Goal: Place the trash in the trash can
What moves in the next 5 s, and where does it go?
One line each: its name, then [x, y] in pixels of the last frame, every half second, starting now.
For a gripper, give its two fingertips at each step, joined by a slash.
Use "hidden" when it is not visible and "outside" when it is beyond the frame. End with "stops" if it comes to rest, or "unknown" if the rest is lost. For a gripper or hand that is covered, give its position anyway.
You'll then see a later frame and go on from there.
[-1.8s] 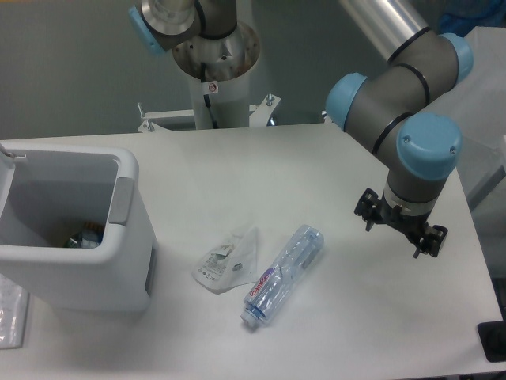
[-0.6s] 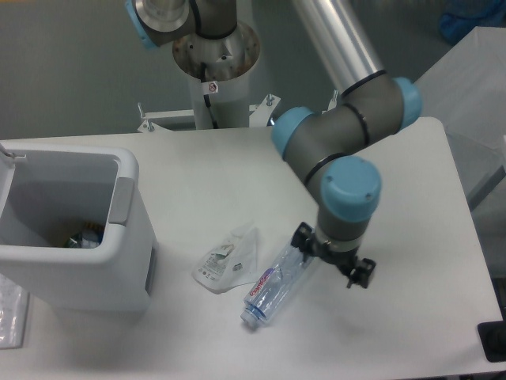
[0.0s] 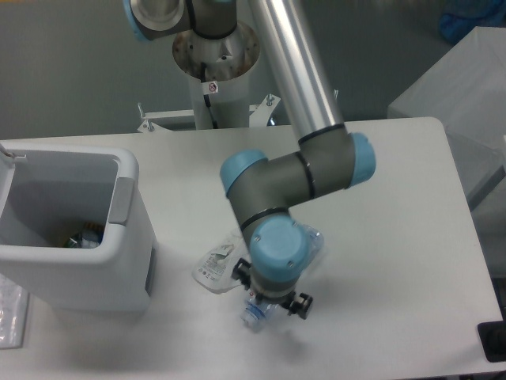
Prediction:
clear plastic water bottle: [283, 275] [283, 275] [283, 276] [283, 277] [282, 276] [275, 277] [263, 278] [246, 272] [189, 253] [130, 223] [71, 189]
gripper: [289, 310]/[250, 287] [271, 315]/[232, 293] [273, 321]/[234, 300] [274, 323]/[243, 306] [265, 326]/[244, 315] [251, 322]/[250, 321] [251, 329]/[249, 328] [230, 305]/[227, 304] [173, 272]/[171, 271] [110, 224]/[108, 222] [56, 191]/[54, 189]

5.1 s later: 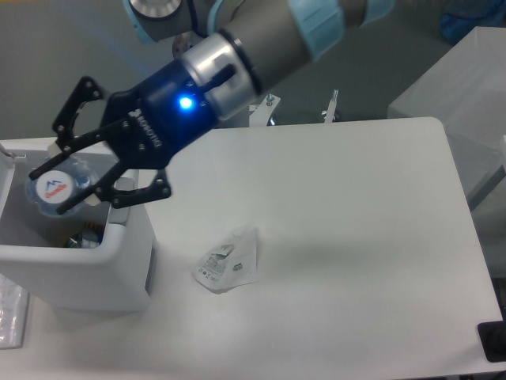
clear plastic water bottle: [64, 185] [58, 192] [55, 222] [60, 220] stops
white printed plastic bag: [229, 261] [229, 261] [229, 261] [229, 261] [229, 261] [229, 261] [229, 261] [229, 262] [226, 267] [222, 272] [218, 291]
gripper: [51, 191]/[49, 188] [43, 203]/[33, 188] [73, 223]/[28, 158] [168, 225]/[115, 164] [287, 269]/[228, 238] [309, 277]/[256, 248] [297, 279]/[255, 255] [261, 271]/[225, 247] [244, 262]/[221, 245] [234, 256]/[234, 256] [234, 270]/[234, 270]

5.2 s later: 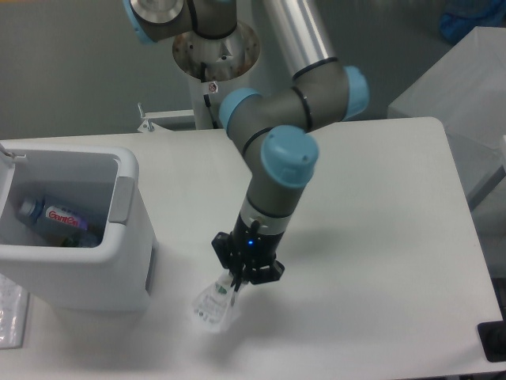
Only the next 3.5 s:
white printed plastic bag: [217, 303] [216, 321] [142, 280] [74, 237] [44, 208] [82, 238] stops
gripper: [236, 287]/[236, 287] [244, 299]/[244, 299] [212, 277]/[212, 277] [96, 216]/[96, 216] [78, 190]/[33, 143] [94, 193]/[48, 148] [252, 198]/[194, 178] [364, 240]/[303, 224]

